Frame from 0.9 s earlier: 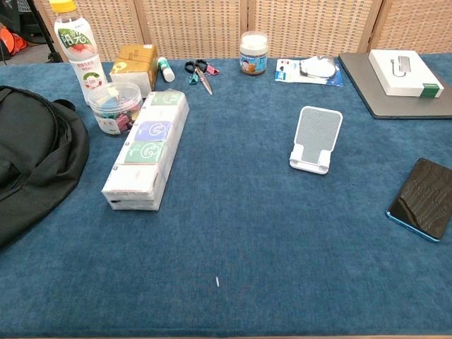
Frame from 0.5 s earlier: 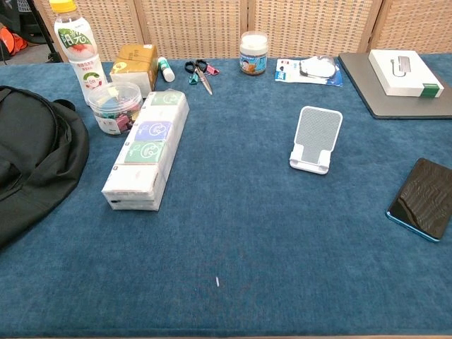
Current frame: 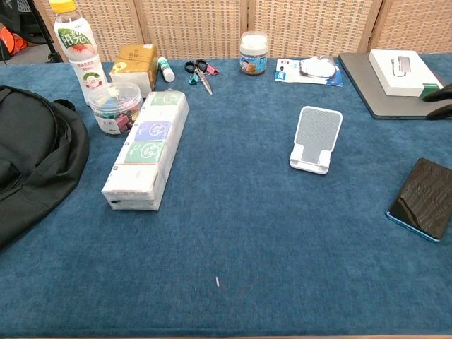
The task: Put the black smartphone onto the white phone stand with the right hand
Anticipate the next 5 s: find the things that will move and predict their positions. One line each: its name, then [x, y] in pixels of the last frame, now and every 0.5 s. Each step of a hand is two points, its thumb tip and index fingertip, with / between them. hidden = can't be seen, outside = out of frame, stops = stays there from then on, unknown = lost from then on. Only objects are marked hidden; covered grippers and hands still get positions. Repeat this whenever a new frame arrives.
black smartphone: [427, 198] [427, 198] [427, 198] [427, 198] [427, 198] [433, 197] [433, 136] [396, 77] [339, 54] [319, 71] [321, 84]
right robot hand: [451, 124]/[431, 90] [451, 154]/[412, 123] [451, 166]/[402, 135] [451, 173]/[398, 142] [451, 180]/[402, 151] [451, 180]/[419, 155] [451, 130]/[425, 87] [425, 87]/[393, 23] [374, 39]/[325, 4] [347, 64]/[280, 35] [347, 79]/[279, 59]

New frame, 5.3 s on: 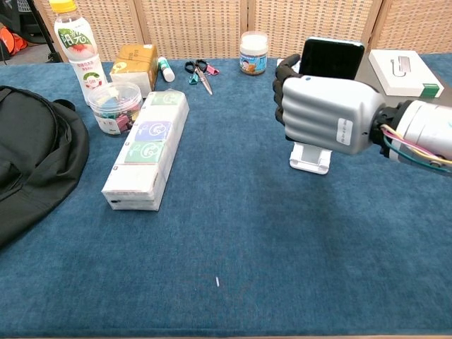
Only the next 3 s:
black smartphone: [322, 93] [333, 105] [329, 109] stops
right robot hand: [347, 88]/[279, 73] [359, 99]/[293, 86] [355, 104]/[290, 90] [353, 108]/[289, 95] [359, 103]/[290, 87] [372, 83]/[301, 57] [392, 46]/[323, 6]

